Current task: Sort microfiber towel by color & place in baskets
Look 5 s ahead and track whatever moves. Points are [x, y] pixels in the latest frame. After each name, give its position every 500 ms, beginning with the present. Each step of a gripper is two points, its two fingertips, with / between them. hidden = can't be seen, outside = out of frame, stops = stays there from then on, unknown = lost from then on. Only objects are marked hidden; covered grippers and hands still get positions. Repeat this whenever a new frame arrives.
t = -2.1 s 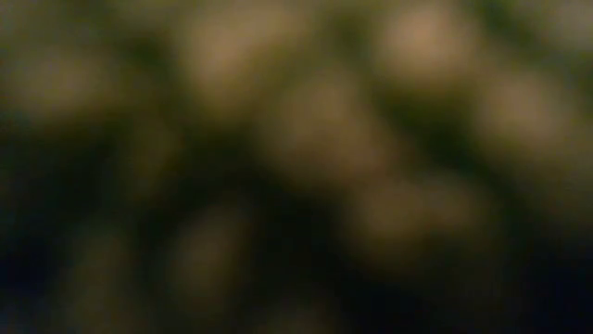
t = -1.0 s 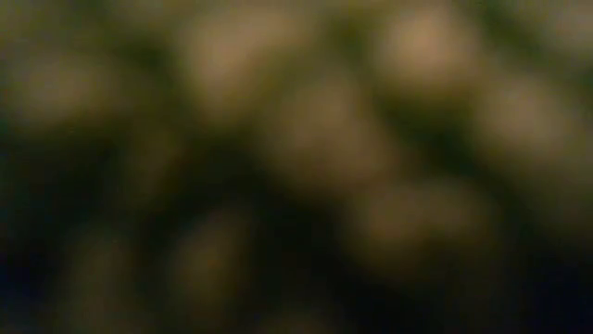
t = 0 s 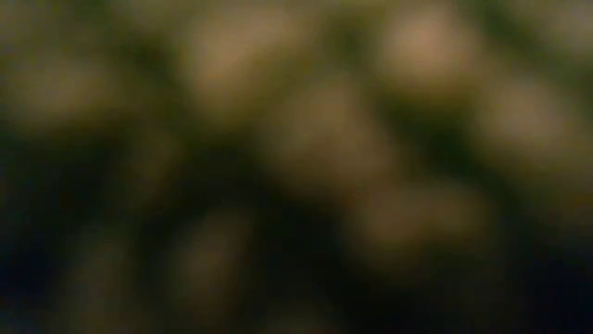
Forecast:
robot's right gripper: [407, 39]/[407, 39] [401, 49]/[405, 48] [416, 71]/[424, 71] [455, 69]/[459, 77] [493, 86]/[496, 95] [508, 141]/[511, 147] [511, 172]/[515, 177] [517, 197]/[520, 201] [525, 213]/[529, 216] [523, 212]/[523, 213] [465, 156]/[465, 156]

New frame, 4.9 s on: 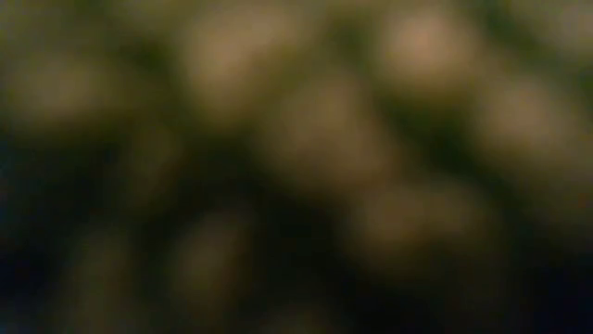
robot's left gripper: [192, 79]/[191, 73] [192, 80]/[191, 73] [208, 55]/[207, 46] [229, 54]/[228, 45] [231, 52]/[230, 44] [233, 49]/[232, 41] [237, 51]/[236, 43] [256, 57]/[256, 53] [260, 54]/[260, 54] [259, 55]/[259, 55] [258, 58]/[258, 58]
robot's right gripper: [484, 177]/[484, 177] [409, 81]/[409, 81] [367, 56]/[367, 56] [320, 50]/[320, 50] [308, 49]/[308, 49] [303, 39]/[303, 39] [301, 31]/[301, 31] [301, 31]/[301, 31] [302, 34]/[302, 34] [302, 32]/[303, 38] [313, 54]/[319, 57]

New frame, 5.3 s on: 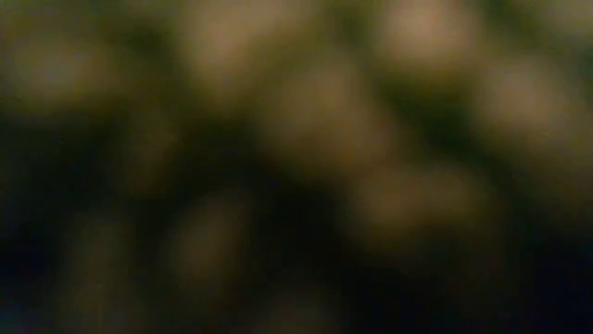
robot's left gripper: [251, 74]/[251, 74] [245, 58]/[245, 58] [255, 49]/[255, 49] [266, 90]/[266, 90] [253, 91]/[255, 90] [236, 95]/[239, 92] [253, 66]/[253, 57] [254, 48]/[252, 37] [243, 64]/[241, 54] [234, 94]/[232, 84] [236, 90]/[233, 79]
robot's right gripper: [322, 59]/[329, 59] [324, 62]/[332, 62] [324, 62]/[332, 62] [327, 66]/[334, 66] [330, 69]/[337, 69] [334, 73]/[339, 73] [343, 79]/[344, 86] [363, 100]/[364, 108] [366, 120]/[365, 128] [365, 151]/[363, 157] [364, 190]/[361, 192]

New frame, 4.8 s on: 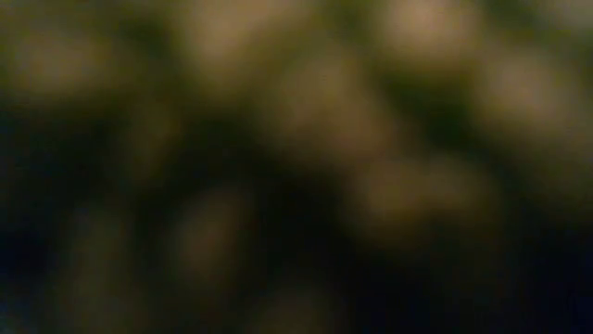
robot's left gripper: [236, 90]/[233, 80] [236, 89]/[233, 79] [231, 84]/[227, 73] [227, 72]/[224, 61] [226, 73]/[222, 62] [226, 79]/[223, 71] [228, 81]/[225, 75] [227, 83]/[225, 76] [227, 85]/[226, 80] [227, 85]/[225, 79] [221, 87]/[218, 82]
robot's right gripper: [365, 181]/[362, 184] [362, 195]/[358, 196] [362, 198]/[360, 200] [361, 199]/[361, 199] [339, 142]/[339, 142] [341, 59]/[341, 59] [386, 27]/[386, 26] [407, 63]/[408, 63] [403, 80]/[403, 80] [415, 90]/[420, 88] [444, 73]/[449, 83]

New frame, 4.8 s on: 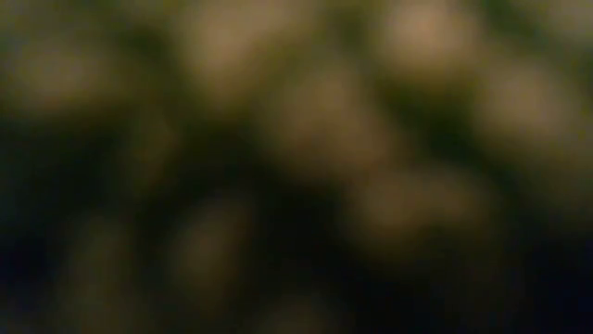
robot's right gripper: [424, 85]/[430, 91] [487, 66]/[489, 77] outside outside outside outside outside outside [532, 113]/[532, 113] outside outside

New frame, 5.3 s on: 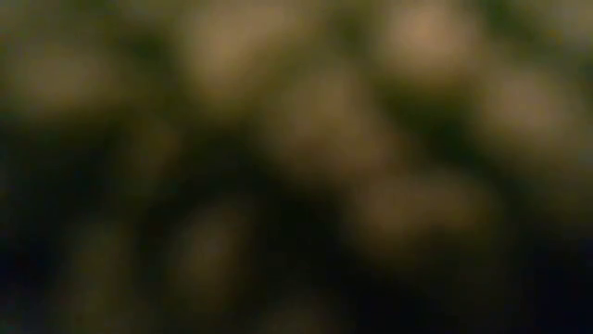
robot's left gripper: [225, 81]/[225, 76] [226, 76]/[226, 72] [226, 75]/[225, 71] [225, 75]/[225, 71] [225, 75]/[225, 71] [226, 75]/[225, 71] [226, 75]/[225, 71] [228, 69]/[225, 65] [241, 51]/[235, 37] [255, 33]/[249, 6] [182, 46]/[156, 2]
robot's right gripper: outside outside [385, 6]/[385, 6] [380, 37]/[382, 36] [401, 63]/[405, 63] [419, 72]/[423, 71] [400, 52]/[402, 59] [396, 36]/[393, 46] [407, 47]/[403, 58] [421, 35]/[416, 47] [459, 8]/[449, 24]

